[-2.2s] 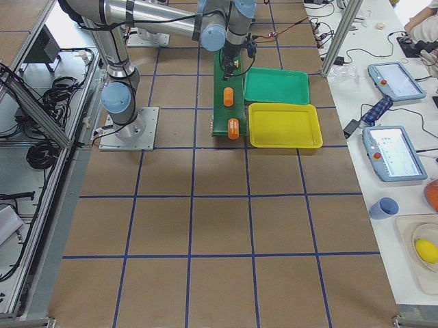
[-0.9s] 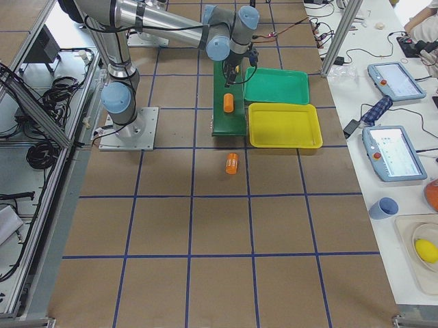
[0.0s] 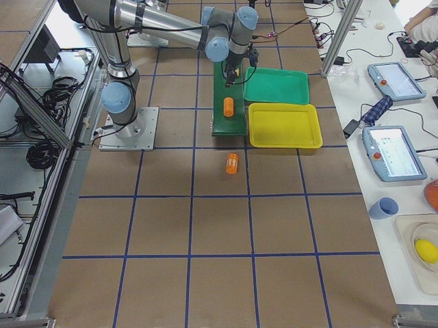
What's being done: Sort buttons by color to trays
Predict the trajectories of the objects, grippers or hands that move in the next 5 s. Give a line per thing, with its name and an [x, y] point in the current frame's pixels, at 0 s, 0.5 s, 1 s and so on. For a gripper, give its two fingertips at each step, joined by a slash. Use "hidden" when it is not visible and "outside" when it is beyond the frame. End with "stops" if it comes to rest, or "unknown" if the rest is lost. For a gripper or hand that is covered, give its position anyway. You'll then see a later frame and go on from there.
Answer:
plain orange cylinder: [229, 107] [229, 109] [229, 111] [229, 114] [229, 117] [229, 119] [229, 123] [229, 126] [229, 129] [223, 139] [213, 151]
yellow push button: [233, 72] [233, 75] [233, 77] [233, 79] [233, 81] [233, 83] [233, 85] [234, 88] [234, 90] [241, 90] [251, 90]
robot's left gripper: [252, 20]/[252, 23] [250, 13]/[250, 17] [241, 13]/[240, 16] [237, 25]/[234, 28] [235, 29]/[233, 33] [236, 27]/[234, 32] [244, 13]/[243, 21] [251, 2]/[253, 9] [253, 11]/[257, 18] [250, 20]/[254, 26] [250, 24]/[253, 29]
robot's right gripper: [227, 74]/[227, 87] [227, 75]/[228, 88] [226, 77]/[227, 91] [226, 78]/[227, 92] [225, 78]/[226, 92] [226, 79]/[227, 92] [227, 79]/[227, 92] [228, 82]/[227, 95] [226, 85]/[226, 97] [227, 91]/[227, 97] [243, 91]/[243, 95]

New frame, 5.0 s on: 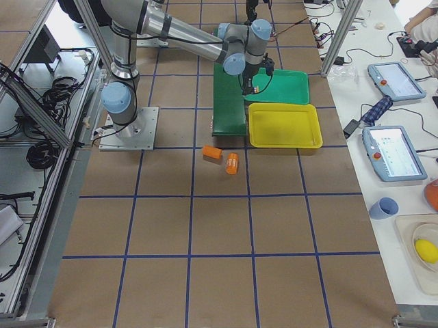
plain orange cylinder: [212, 152] [209, 157] [209, 159] stops
yellow push button: [252, 90] [273, 101] [271, 107] [269, 112] stops
green push button: hidden [229, 71] [230, 72] [230, 74] [230, 76] [230, 79] [230, 81] [232, 84] [233, 86] [243, 89] [257, 93]
green push button: hidden [247, 18] [242, 17] [237, 16] hidden hidden hidden hidden hidden hidden hidden
robot's left gripper: [250, 24]/[253, 29] [253, 18]/[255, 22] [252, 12]/[253, 16] [242, 20]/[241, 23] [239, 24]/[237, 27] [239, 27]/[237, 30] [239, 30]/[237, 32] [240, 24]/[236, 30] [240, 8]/[237, 15] outside outside
robot's right gripper: [244, 91]/[245, 95] [267, 101]/[268, 106] [268, 100]/[270, 110] [257, 89]/[258, 102] [232, 89]/[233, 102] [228, 90]/[228, 103] [230, 76]/[231, 88] [230, 79]/[230, 90] [231, 85]/[231, 91] [254, 83]/[254, 87] [271, 87]/[272, 91]

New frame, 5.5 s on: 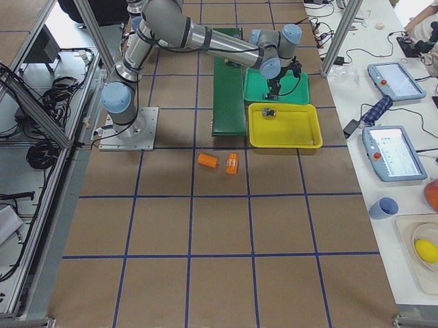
yellow push button: [232, 62] [233, 64] hidden hidden hidden hidden hidden hidden hidden [236, 81] [244, 85]
robot's right gripper: [270, 88]/[272, 98] [256, 85]/[259, 98] [241, 90]/[242, 104] [239, 92]/[240, 105] [238, 93]/[239, 106] [238, 93]/[239, 107] [238, 88]/[239, 101] [238, 74]/[237, 86] [238, 73]/[237, 85] [237, 79]/[236, 88] [242, 83]/[242, 89]

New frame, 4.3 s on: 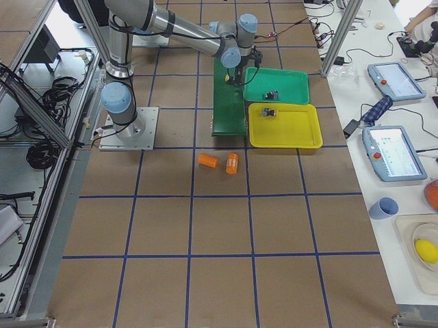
yellow push button: [233, 79] [241, 83] [254, 91] [277, 108] [277, 112] [276, 117] stops
robot's right gripper: [237, 77]/[236, 88] [238, 82]/[238, 88] [258, 90]/[259, 96] [278, 107]/[280, 114] [274, 103]/[279, 117] [249, 92]/[253, 106] [234, 95]/[237, 109] stops

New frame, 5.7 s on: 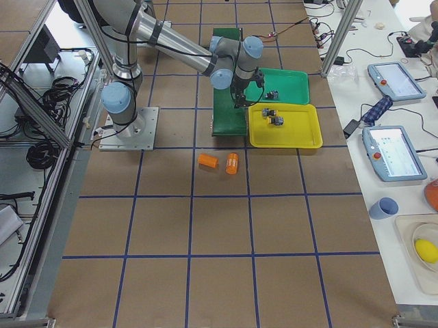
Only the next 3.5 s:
green push button: hidden hidden [233, 87] [238, 87] [246, 86] [254, 87] [262, 87] [269, 87]
robot's right gripper: [233, 94]/[237, 108] [236, 85]/[239, 98] [236, 81]/[239, 93] [238, 86]/[240, 96] [249, 85]/[250, 91] [272, 80]/[273, 85] [273, 74]/[276, 87] [255, 52]/[259, 66]

